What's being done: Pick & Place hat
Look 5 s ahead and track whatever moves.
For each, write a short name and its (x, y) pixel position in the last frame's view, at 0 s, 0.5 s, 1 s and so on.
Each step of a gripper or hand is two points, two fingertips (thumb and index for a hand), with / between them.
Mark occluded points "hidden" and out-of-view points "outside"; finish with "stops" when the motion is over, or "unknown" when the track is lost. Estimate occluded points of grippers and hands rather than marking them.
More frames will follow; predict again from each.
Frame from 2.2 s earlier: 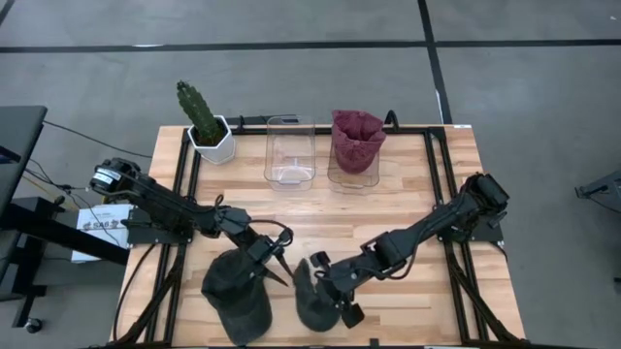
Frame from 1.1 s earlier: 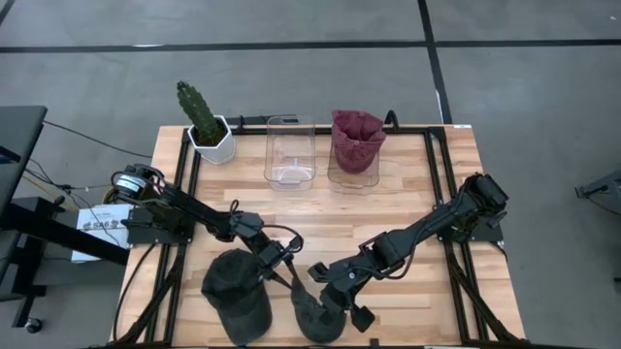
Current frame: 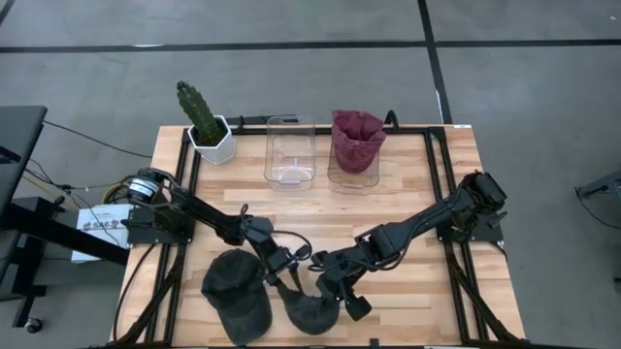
dark grey baseball cap: (310, 309) (310, 308) (310, 307) (311, 308) (311, 309) (309, 311) (296, 302) (287, 273) (286, 200) (280, 141) (287, 128)
robot's left gripper: (302, 295)/(296, 299) (311, 284)/(307, 289) (302, 294)/(296, 298) (304, 292)/(298, 297) (300, 295)/(299, 295) (297, 298)/(297, 298) (286, 295)/(286, 295) (281, 259)/(281, 260) (274, 188)/(274, 188) (275, 128)/(275, 128) (282, 100)/(282, 100)
robot's right gripper: (323, 302)/(323, 302) (321, 299)/(321, 299) (322, 298)/(322, 298) (322, 297)/(322, 297) (321, 297)/(321, 297) (322, 303)/(320, 301) (332, 312)/(326, 301) (348, 277)/(344, 268) (366, 238)/(365, 230) (365, 226)/(366, 219) (365, 221)/(367, 214)

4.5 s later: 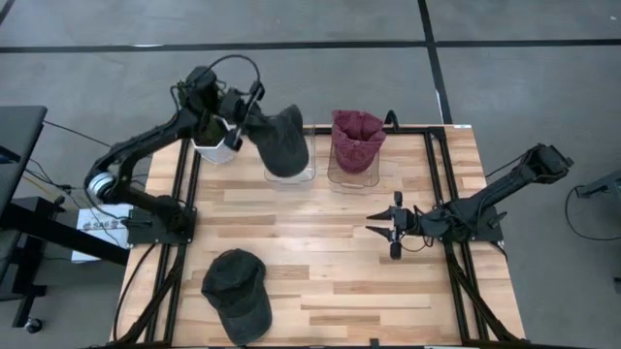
dark grey baseball cap: (280, 141) (287, 128) (290, 122) (289, 125) (289, 125) (290, 127) (290, 133) stops
human hand: outside outside (240, 340)/(255, 307) (236, 337)/(248, 312) (237, 337)/(246, 313) (238, 337)/(244, 315) (237, 337)/(243, 317) (235, 340)/(240, 322) outside outside outside
robot's left gripper: (275, 128)/(275, 128) (282, 100)/(282, 100) (288, 107)/(288, 107) (287, 108)/(287, 108) (288, 106)/(288, 107) (290, 105)/(288, 108) (288, 112)/(286, 115) (284, 102)/(283, 105) (273, 102)/(274, 106) (266, 158)/(267, 163) (254, 211)/(255, 216)

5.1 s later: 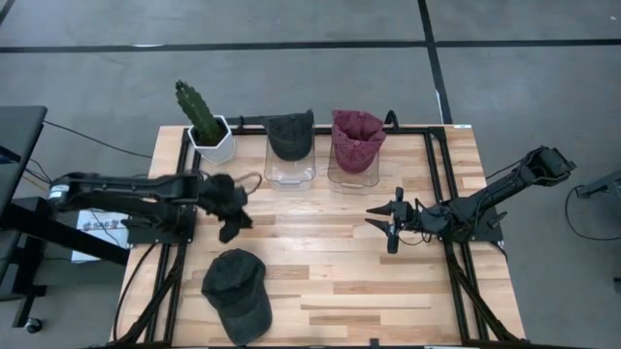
robot's left gripper: (251, 222)/(251, 226) (236, 253)/(235, 257) (236, 252)/(236, 256) (235, 253)/(235, 257) (235, 255)/(235, 259) (233, 247)/(234, 251) (236, 243)/(236, 247) (237, 239)/(237, 246) (236, 245)/(237, 252) (237, 246)/(238, 253) (245, 250)/(244, 250)

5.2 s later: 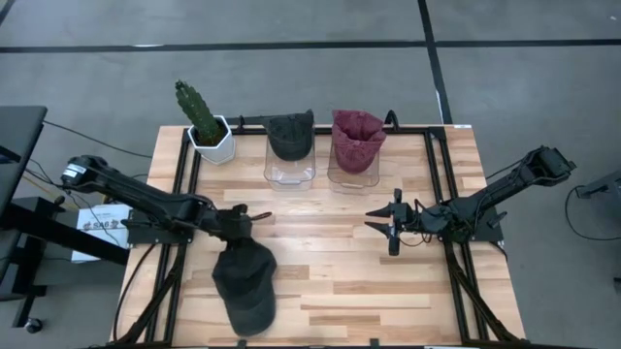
dark grey baseball cap: (245, 286) (267, 267) (289, 247) (291, 246) (292, 245) (292, 245) (292, 245) (292, 242) (289, 234) (292, 228) (300, 224)
robot's left gripper: (253, 243)/(253, 244) (273, 228)/(273, 228) (292, 212)/(292, 212) (296, 211)/(296, 211) (296, 210)/(296, 210) (296, 209)/(296, 210) (296, 209)/(296, 210) (297, 206)/(297, 206) (296, 200)/(296, 200) (297, 200)/(297, 200) (290, 195)/(290, 196)
robot's right gripper: (364, 222)/(365, 214) (364, 222)/(365, 214) (363, 218)/(364, 211) (353, 231)/(352, 224) (323, 249)/(321, 242) (315, 266)/(309, 254) (309, 265)/(304, 252) (306, 262)/(303, 251) (305, 258)/(303, 249) (304, 252)/(304, 251) (315, 245)/(315, 245)

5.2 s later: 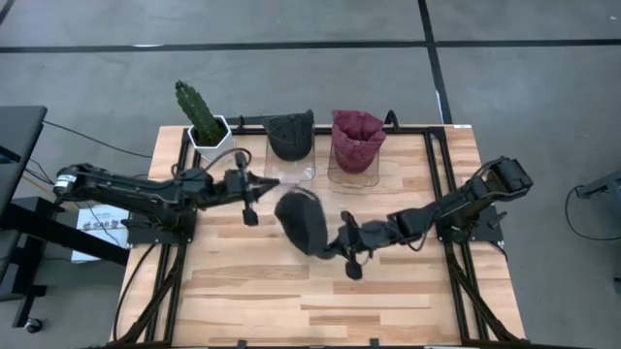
dark grey baseball cap: (304, 223) (307, 246) (311, 272) (305, 266) (294, 259) (290, 266) (294, 270) (293, 265) (298, 272) (307, 274) (309, 270)
robot's left gripper: (281, 182)/(281, 183) (281, 177)/(281, 178) (297, 177)/(298, 178) (325, 191)/(325, 192) (328, 230)/(328, 231) (311, 238)/(311, 239) (319, 215)/(319, 216) (326, 243)/(326, 244) (317, 246)/(317, 247) (325, 232)/(325, 233) (307, 183)/(308, 184)
robot's right gripper: (321, 246)/(321, 246) (328, 273)/(328, 273) (337, 296)/(337, 296) (330, 289)/(330, 289) (322, 268)/(322, 268) (325, 271)/(325, 271) (329, 292)/(329, 292) (322, 269)/(322, 269) (325, 270)/(325, 270) (333, 291)/(333, 291) (338, 299)/(338, 299)

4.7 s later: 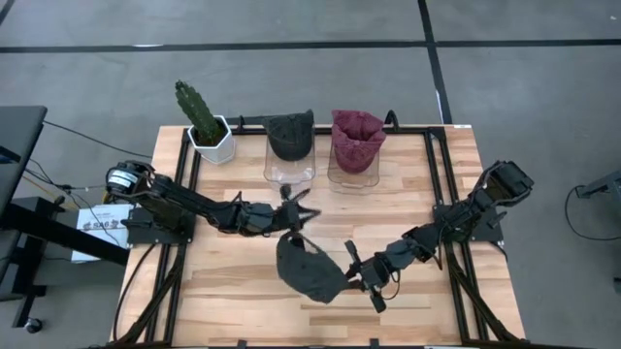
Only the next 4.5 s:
dark grey baseball cap: (310, 269) (309, 270) (321, 243) (326, 255) (328, 254) (323, 238) (315, 225) (314, 229) (314, 235) (314, 244)
robot's left gripper: (321, 212)/(321, 213) (305, 183)/(306, 184) (291, 193)/(291, 194) (304, 234)/(304, 235) (291, 227)/(290, 236) (289, 244)/(286, 254) (296, 226)/(296, 236) (300, 225)/(299, 235) (300, 223)/(300, 233) (297, 252)/(297, 252)
robot's right gripper: (334, 293)/(334, 292) (334, 287)/(334, 287) (338, 267)/(338, 267) (348, 275)/(348, 275) (355, 279)/(355, 279) (346, 252)/(346, 252) (335, 249)/(335, 249) (333, 257)/(333, 257) (332, 260)/(332, 260) (334, 255)/(334, 255)

